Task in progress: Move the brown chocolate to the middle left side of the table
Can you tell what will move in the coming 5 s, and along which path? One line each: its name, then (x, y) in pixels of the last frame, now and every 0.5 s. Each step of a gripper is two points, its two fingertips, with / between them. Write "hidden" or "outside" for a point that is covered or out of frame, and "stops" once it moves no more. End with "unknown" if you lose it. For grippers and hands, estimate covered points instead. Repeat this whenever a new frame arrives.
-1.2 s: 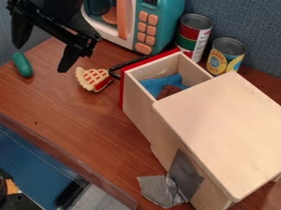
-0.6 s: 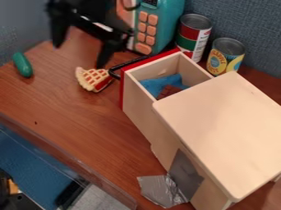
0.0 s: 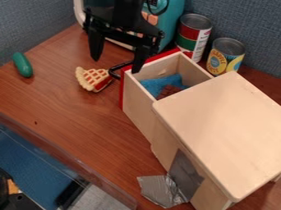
brown chocolate bar: (169, 93) (169, 93) (169, 93) (169, 93) (169, 93) (168, 93) (164, 91) (159, 90) (135, 68) (102, 43) (54, 25)
black robot gripper: (95, 61)/(135, 73) (114, 69)/(152, 78) (142, 76)/(178, 85) (151, 82)/(187, 90) (146, 85)/(183, 93) (143, 88)/(180, 94) (143, 93)/(176, 98) (146, 94)/(171, 98) (123, 71)/(148, 74) (89, 46)/(114, 46) (43, 30)/(65, 28)

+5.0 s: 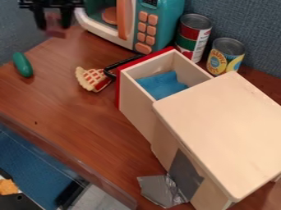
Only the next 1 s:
brown chocolate bar: (54, 25) (53, 41) (53, 51)
black robot gripper: (43, 30)/(65, 28) (42, 47)/(63, 44) (42, 57)/(62, 54)

